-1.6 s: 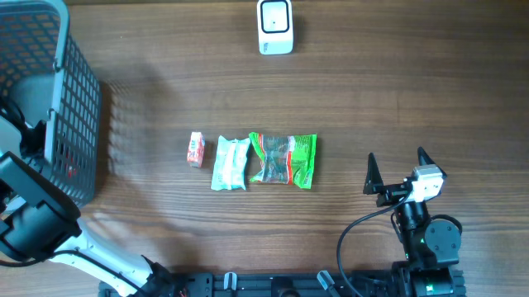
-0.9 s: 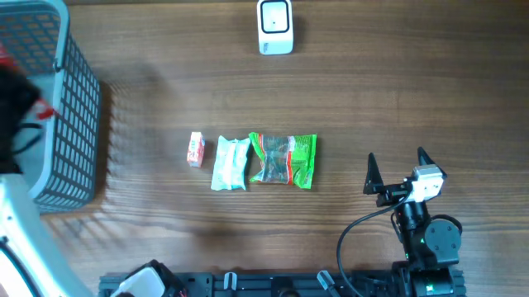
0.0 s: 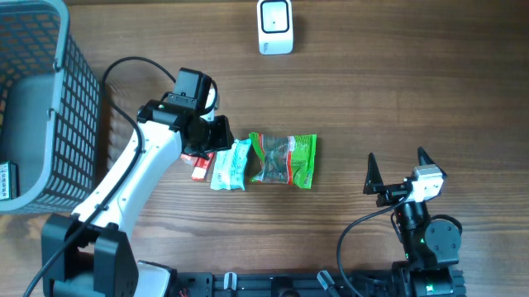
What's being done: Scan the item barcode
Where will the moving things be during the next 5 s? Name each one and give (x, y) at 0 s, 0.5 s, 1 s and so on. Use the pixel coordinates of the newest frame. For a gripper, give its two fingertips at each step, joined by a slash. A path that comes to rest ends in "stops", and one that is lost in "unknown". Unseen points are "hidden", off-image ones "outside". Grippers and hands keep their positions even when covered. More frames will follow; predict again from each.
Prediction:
slim green and white box: (6, 181) hidden hidden hidden hidden (29, 168) (34, 163) hidden (45, 93) (121, 143) (198, 193)
robot's left gripper: (216, 143)/(233, 140) (42, 66)/(84, 36) outside/(4, 154) outside/(19, 155) (1, 189)/(28, 155) (35, 158)/(53, 125) (24, 168)/(47, 140) (36, 146)/(39, 140) (129, 116)/(137, 112) (206, 157)/(223, 155) (192, 143)/(231, 140)

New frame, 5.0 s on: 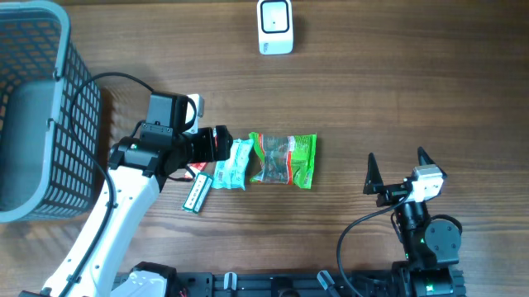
green snack bag: (283, 160) (283, 160) (283, 160) (283, 160) (299, 154) (311, 149) (313, 147) (315, 148) (314, 148) (314, 150) (314, 153)
robot's left gripper: (192, 143)/(231, 140) (193, 139)/(231, 136) (171, 140)/(209, 128) (165, 147)/(203, 133) (165, 147)/(203, 133) (165, 147)/(203, 133) (165, 147)/(203, 133) (165, 147)/(203, 133) (165, 147)/(203, 133) (165, 147)/(203, 133) (197, 143)/(226, 132)
robot's right gripper: (371, 156)/(417, 149) (363, 160)/(401, 155) (355, 126)/(379, 124) (272, 179)/(287, 175) (286, 146)/(305, 141) (293, 159)/(296, 158) (282, 156)/(288, 154) (280, 163)/(286, 160) (304, 175)/(305, 175) (297, 164)/(303, 162) (295, 186)/(301, 185)

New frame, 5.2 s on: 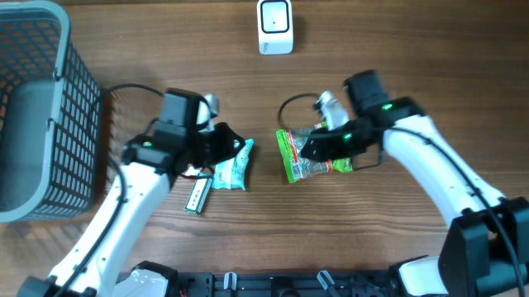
green snack bag: (314, 153) (314, 151) (313, 150) (312, 148) (312, 148) (312, 148) (316, 143) (321, 135) (304, 103) (263, 81) (245, 47)
robot's left gripper: (235, 144)/(241, 141) (299, 153)/(299, 153) (293, 160)/(293, 160) (290, 159)/(290, 159) (289, 161)/(289, 161) (290, 161)/(290, 161) (288, 184)/(288, 184) (249, 143)/(249, 143) (156, 125)/(176, 104) (143, 129)/(171, 100) (142, 129)/(171, 100)
robot's right gripper: (302, 155)/(315, 153) (339, 145)/(361, 148) (329, 148)/(348, 151) (314, 152)/(325, 155) (316, 156)/(316, 156) (320, 156)/(320, 156) (318, 155)/(323, 157) (321, 135)/(322, 135) (316, 117)/(317, 116) (283, 101)/(284, 100) (264, 50)/(264, 49)

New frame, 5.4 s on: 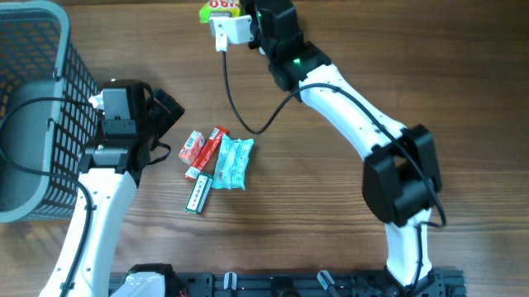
green snack bag: (225, 10) (234, 8) (243, 5) (261, 11) (314, 52) (367, 93) (388, 110) stops
light teal packet: (232, 163) (232, 163) (232, 163) (232, 163) (232, 163) (232, 163) (236, 160) (251, 152) (270, 146) (283, 143) (283, 143)
robot's left gripper: (142, 129)/(171, 100) (142, 129)/(171, 100) (142, 130)/(171, 100) (142, 130)/(171, 100) (142, 130)/(171, 100) (142, 130)/(171, 100) (142, 130)/(171, 100) (142, 130)/(171, 100) (142, 130)/(171, 100) (142, 130)/(171, 100) (186, 129)/(199, 117)
robot's right gripper: outside outside (264, 3)/(264, 2) outside (389, 104)/(390, 104) (344, 102)/(367, 99) (220, 166)/(246, 161) (232, 161)/(246, 162) (284, 141)/(294, 141) (276, 133)/(301, 130) (281, 133)/(310, 130)

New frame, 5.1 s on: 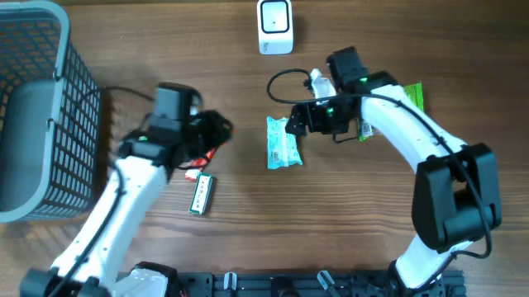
light teal packet: (283, 143) (284, 142) (284, 142) (284, 142) (284, 142) (284, 142) (280, 139) (273, 134) (261, 95) (247, 47) (246, 8)
robot's left gripper: (212, 136)/(229, 125) (265, 135)/(266, 135) (270, 144)/(270, 144) (271, 145)/(271, 145) (266, 141)/(268, 140) (274, 146)/(275, 146) (271, 146)/(272, 146) (233, 123)/(241, 119) (181, 103)/(213, 89) stops
robot's right gripper: (287, 130)/(314, 128) (285, 141)/(304, 140) (282, 144)/(297, 146) (280, 140)/(294, 142) (277, 143)/(298, 145) (286, 136)/(303, 139) (278, 138)/(287, 139) (278, 141)/(281, 140) (297, 124)/(299, 122) (281, 43)/(284, 39) (250, 13)/(251, 10)

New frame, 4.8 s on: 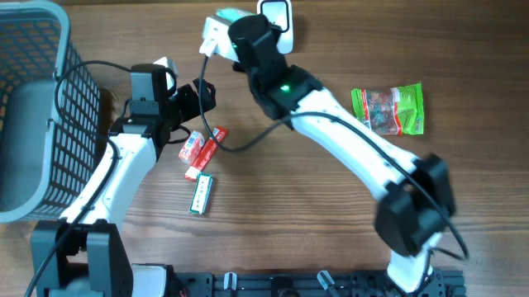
green snack bag: (388, 110) (388, 110) (388, 110) (388, 110) (388, 110) (394, 110) (420, 113) (427, 114) stops
light teal packet: (239, 19) hidden (266, 7) (264, 5) (351, 108) (367, 118) (384, 119) (388, 120) stops
robot's left gripper: (181, 103)/(213, 88) (181, 104)/(213, 89) (181, 104)/(213, 89) (181, 104)/(213, 89) (181, 104)/(213, 89) (181, 104)/(213, 89) (181, 104)/(213, 89) (181, 104)/(213, 89) (141, 125)/(171, 102) stops
robot's right gripper: (248, 25)/(249, 21) outside outside (270, 11)/(272, 8) (353, 107)/(357, 105) (363, 108)/(366, 108) (384, 119)/(417, 118) (300, 109)/(329, 115) (207, 162)/(232, 160) (190, 198)/(209, 193) (213, 172)/(232, 170)

